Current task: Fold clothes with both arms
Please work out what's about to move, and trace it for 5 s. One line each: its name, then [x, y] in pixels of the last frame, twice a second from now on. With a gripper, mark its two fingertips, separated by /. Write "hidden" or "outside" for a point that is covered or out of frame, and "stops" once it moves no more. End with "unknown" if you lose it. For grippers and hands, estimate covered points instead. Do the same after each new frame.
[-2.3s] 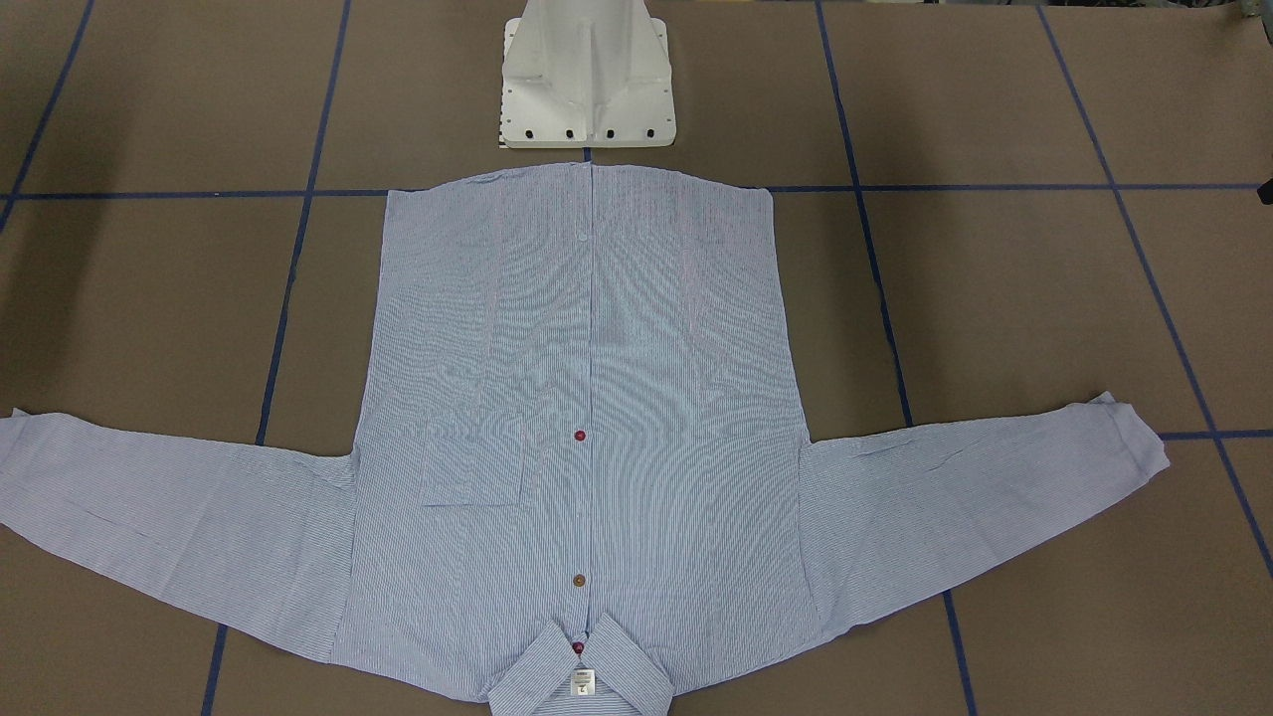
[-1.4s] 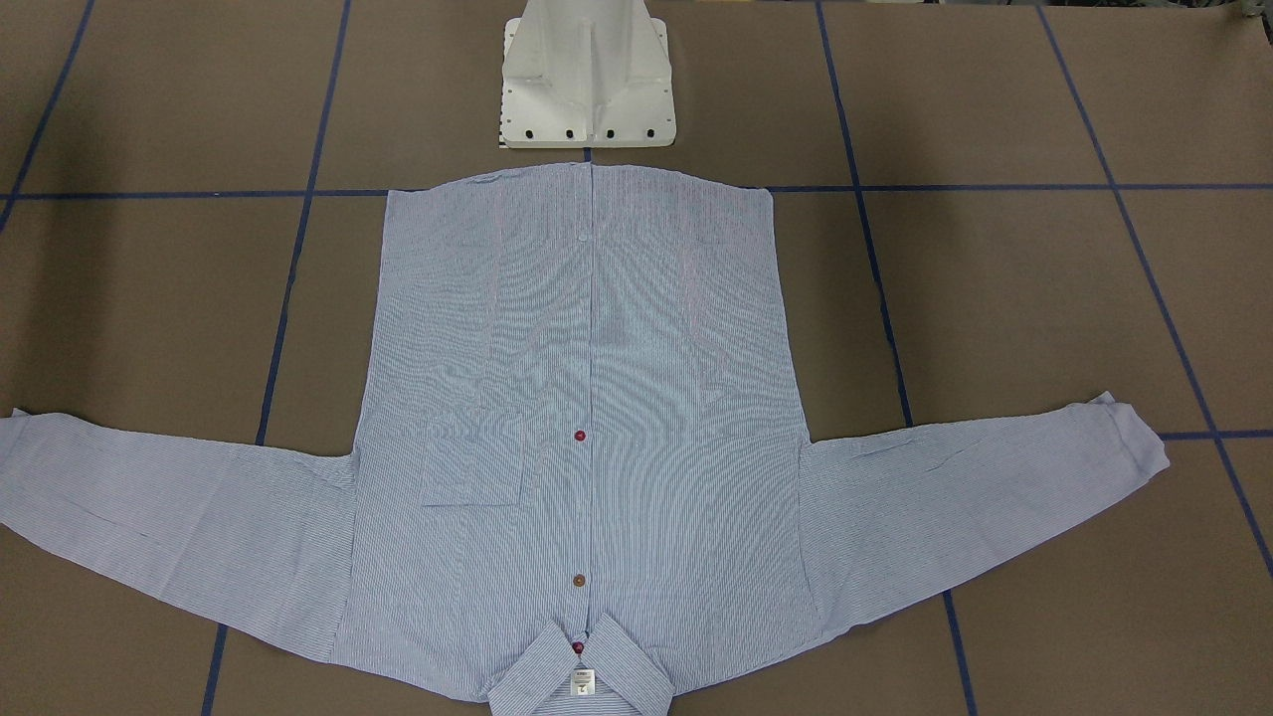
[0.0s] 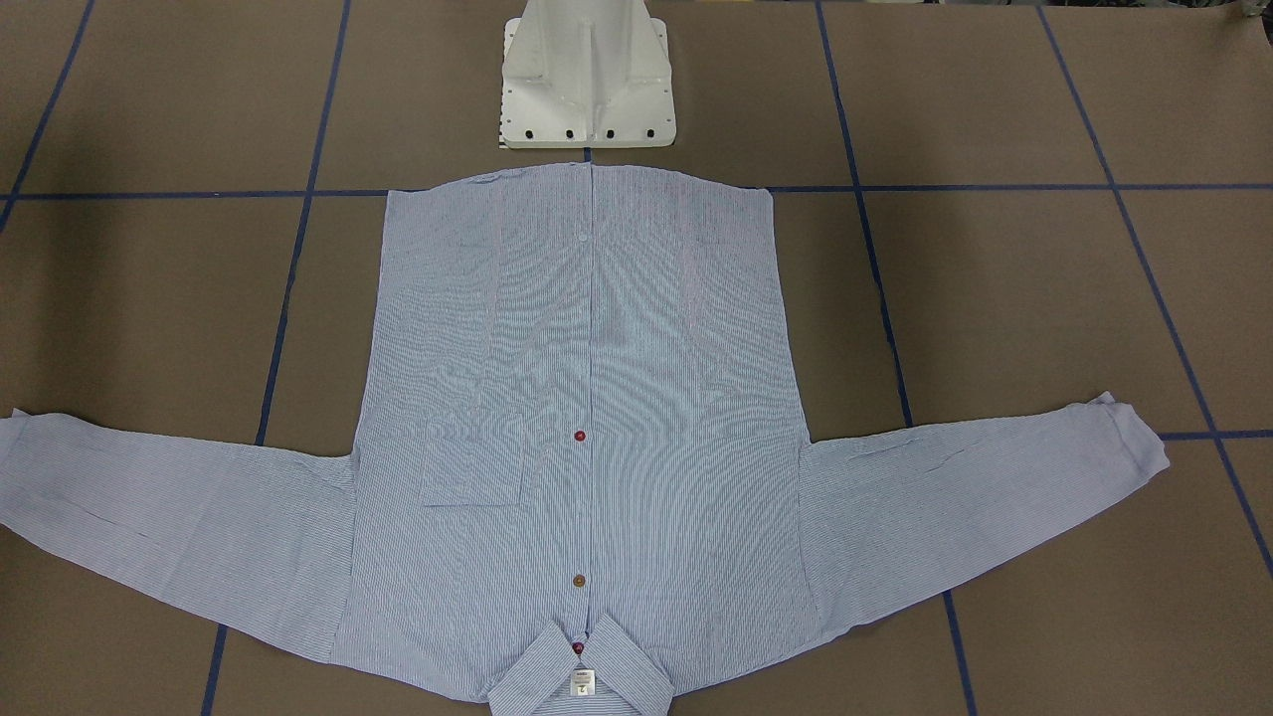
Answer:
robot's right gripper: outside outside outside [16, 422]/outside [18, 430]/outside [24, 432]/outside [21, 434]/outside [13, 435]/[13, 435] [6, 426]/outside [16, 424]/outside [20, 435]/outside

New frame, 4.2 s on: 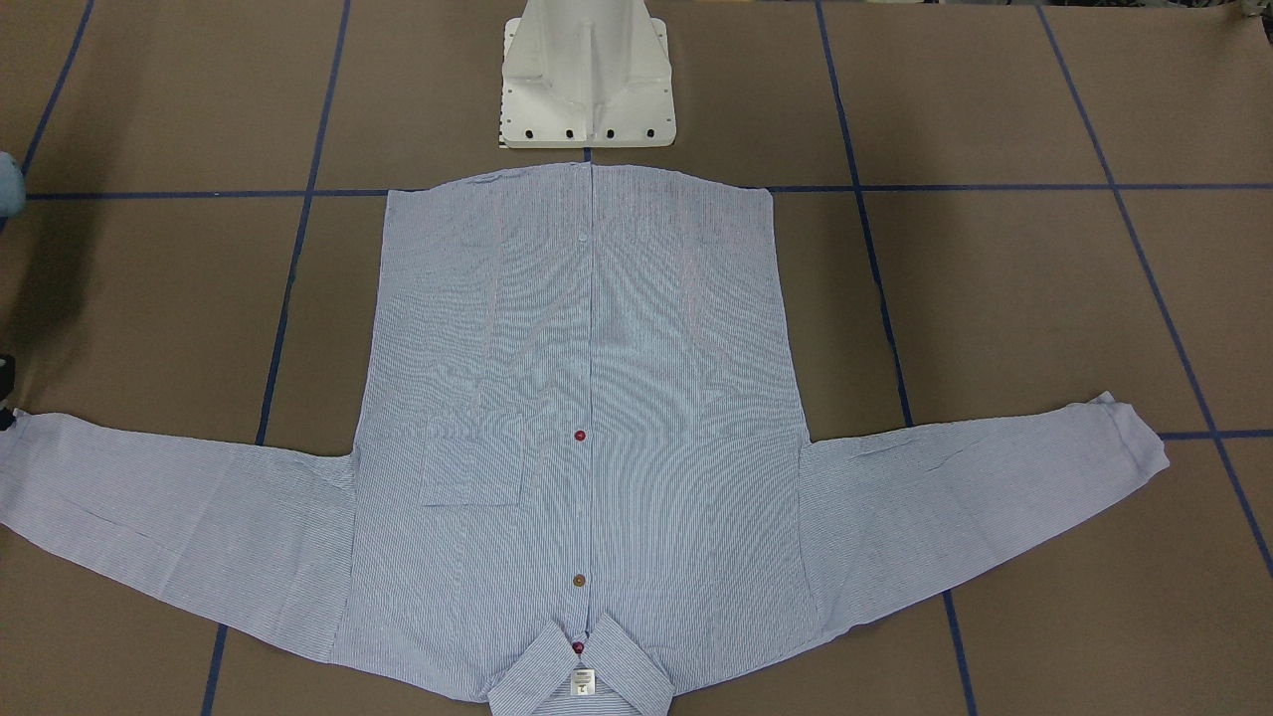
blue striped shirt: [573, 463] [573, 463] [573, 463] [573, 463] [573, 463] [599, 462] [624, 458] [639, 453] stops
robot's right gripper: [12, 421]/outside [15, 431]/outside [25, 436]/outside [23, 439]/[7, 439] [35, 441]/[32, 441] [172, 457]/[169, 458] [467, 462]/[463, 462] [647, 482]/[643, 481] [716, 463]/[702, 459] [788, 449]/[709, 432] [711, 421]/[625, 401]

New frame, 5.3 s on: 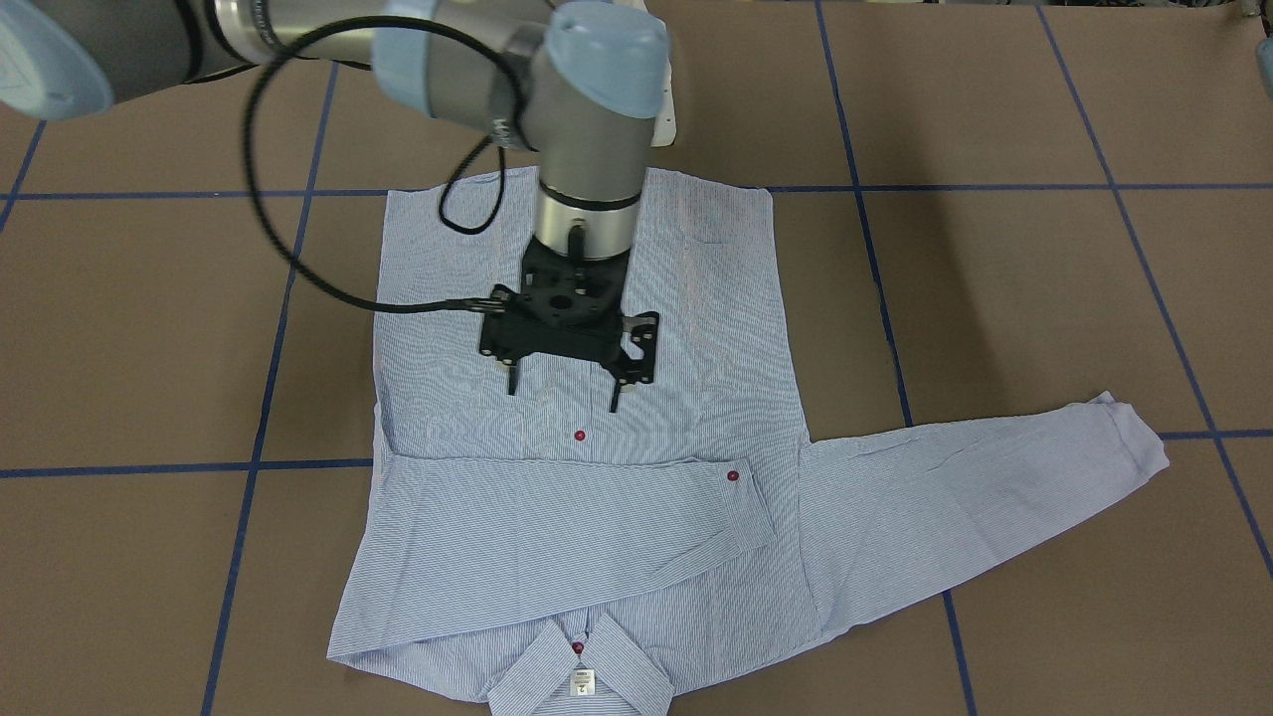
robot's left gripper: outside outside/[1259, 317] [1251, 382]/[1188, 371] [1158, 419]/[1109, 409] [1152, 416]/[1112, 410] [1153, 416]/[1113, 411] [1145, 415]/[1106, 410] [1136, 414]/[1097, 408] [1133, 413]/[1096, 408] [1119, 415]/[1105, 413] [1089, 403]/[1089, 403]
robot's right gripper: [574, 401]/[479, 388] [261, 328]/[150, 341] [100, 286]/outside [73, 277]/outside stops

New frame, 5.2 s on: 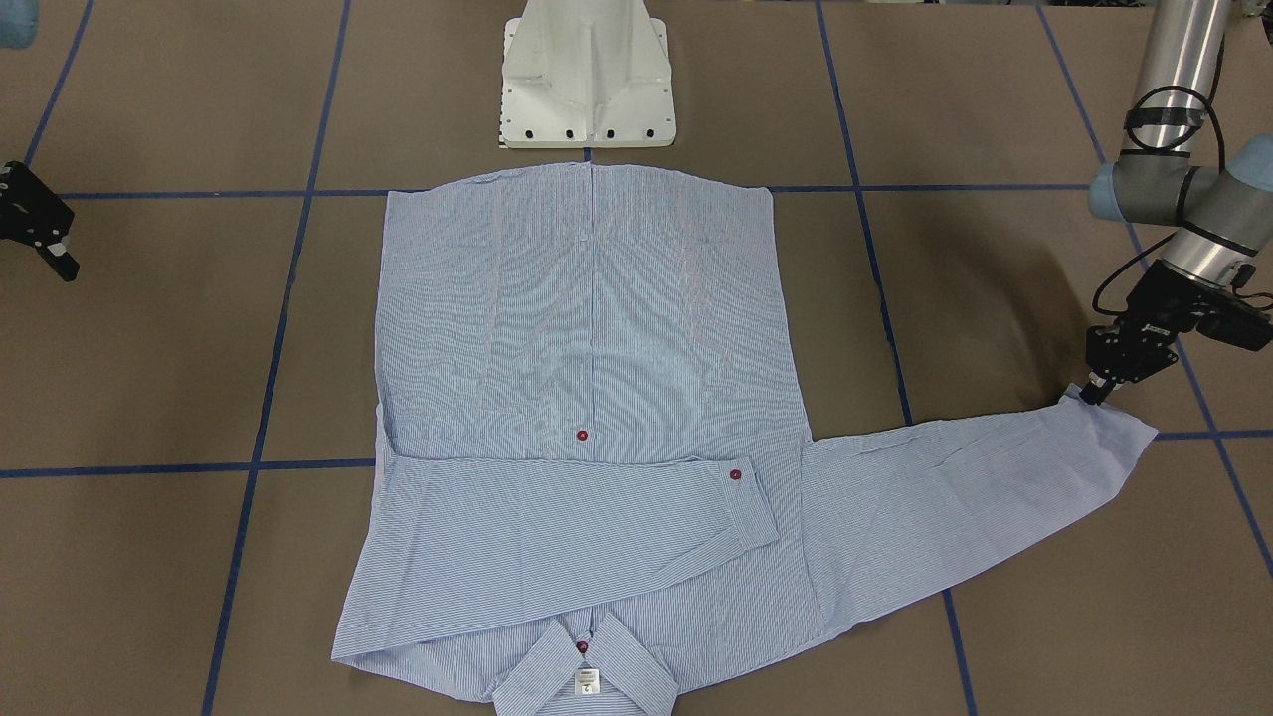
blue striped shirt: [640, 453] [639, 453] [617, 450] [603, 446] [592, 442] stops
robot's left gripper: [1078, 401]/[1077, 401] [1039, 399]/[1039, 398] [840, 399]/[839, 398] [622, 419]/[621, 420] [520, 406]/[519, 406] [492, 400]/[474, 403] [482, 373]/[404, 379] [563, 332]/[485, 324] [695, 253]/[625, 236] [760, 203]/[697, 195] [782, 185]/[725, 186]
robot's right gripper: [72, 277]/outside [71, 279]/outside [70, 282]/outside [69, 287]/outside [68, 289]/outside [69, 292]/outside [89, 297]/outside [274, 277]/[195, 294] [420, 203]/[351, 215] [450, 162]/[384, 170] [450, 160]/[385, 168]

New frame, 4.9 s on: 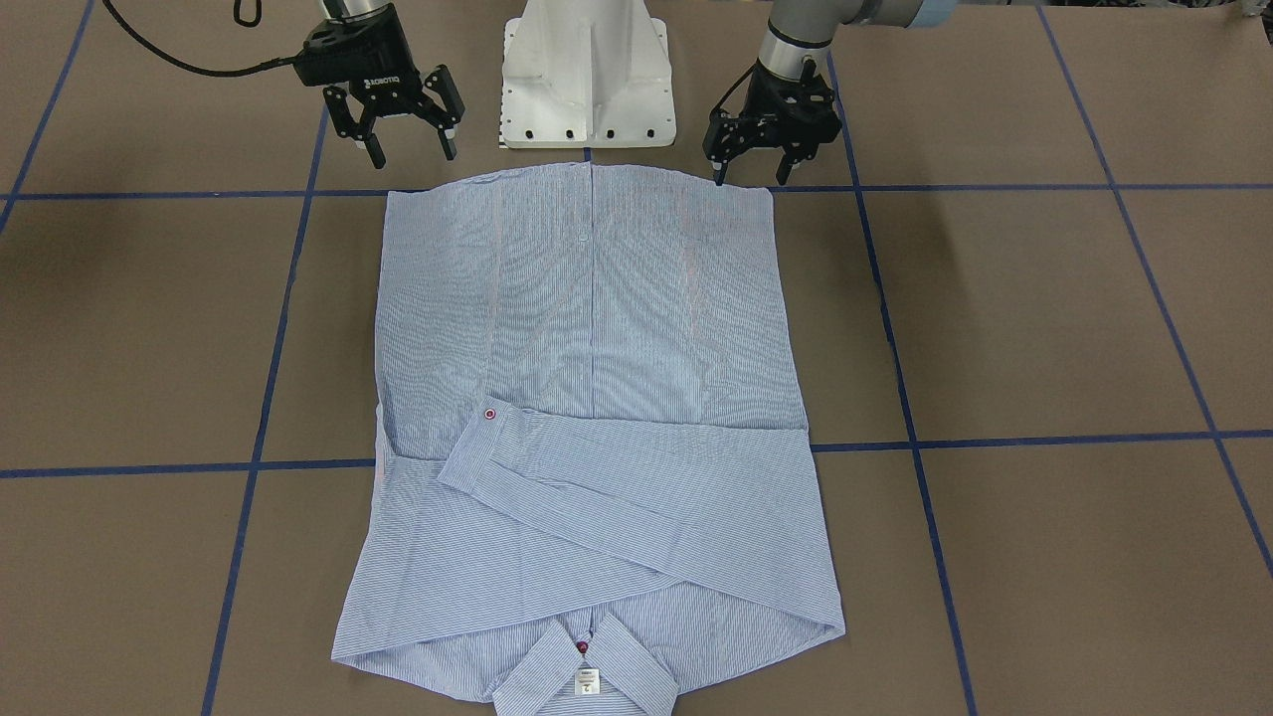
robot's left gripper: [778, 185]/[720, 185] [782, 192]/[736, 194] [774, 199]/[745, 201] [772, 201]/[748, 202] [767, 202]/[752, 202] stops
robot's right gripper: [451, 160]/[385, 168] [451, 160]/[386, 168] [452, 159]/[387, 167] [453, 159]/[387, 167] [453, 159]/[387, 167] [429, 161]/[365, 170] [377, 183]/[317, 190] [381, 194]/[340, 198] [405, 197]/[374, 200] [406, 197]/[379, 199] [403, 196]/[386, 197]

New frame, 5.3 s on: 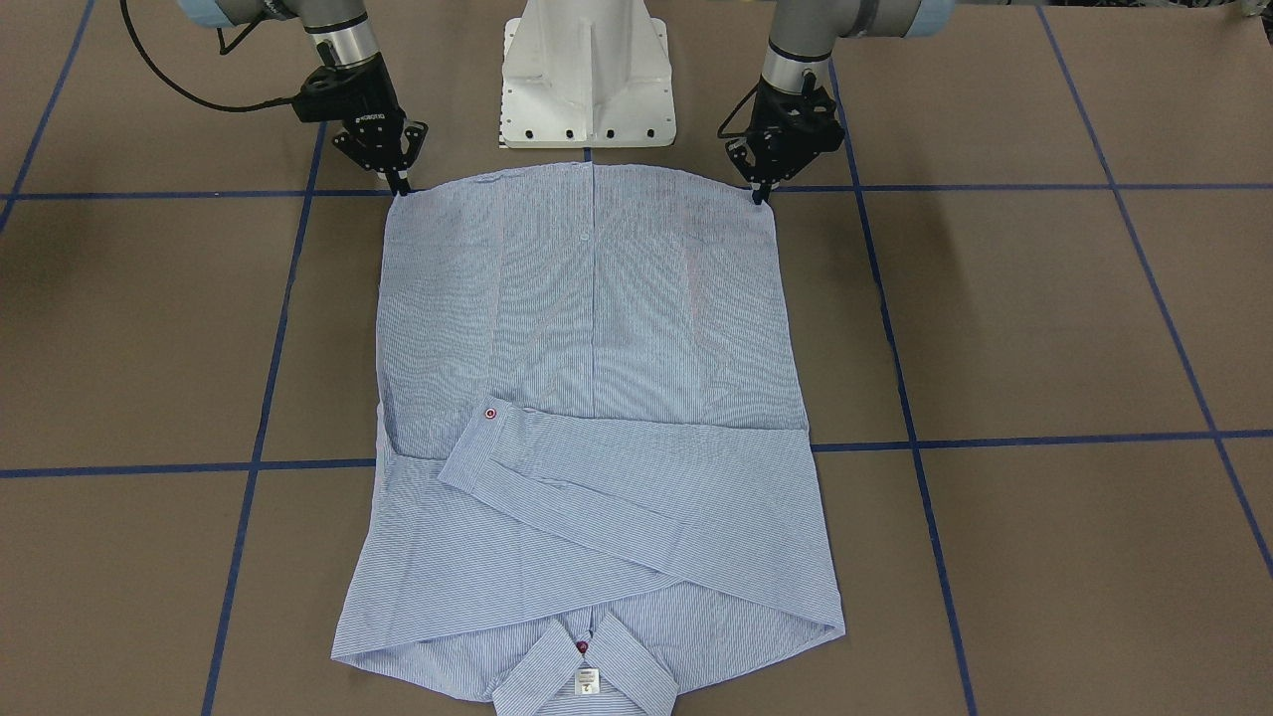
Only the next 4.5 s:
blue striped shirt: [589, 440] [590, 378] [590, 317] [592, 275] [595, 292] [599, 334] [602, 376] [604, 412] stops
robot's left gripper: [760, 204]/[759, 204] [755, 191]/[754, 191] [756, 92]/[756, 92] [769, 13]/[768, 13] [779, 138]/[778, 138] [848, 237]/[847, 237] [847, 363]/[846, 363] [832, 436]/[831, 436] [834, 455]/[833, 455] [845, 456]/[799, 452]
robot's right gripper: [407, 196]/[398, 197] [412, 188]/[411, 188] [397, 79]/[396, 79] [365, 21]/[364, 21] [406, 133]/[405, 134] [387, 244]/[386, 244] [365, 309]/[364, 308] [390, 403]/[389, 403] [354, 449]/[351, 449] [389, 459]/[358, 455]

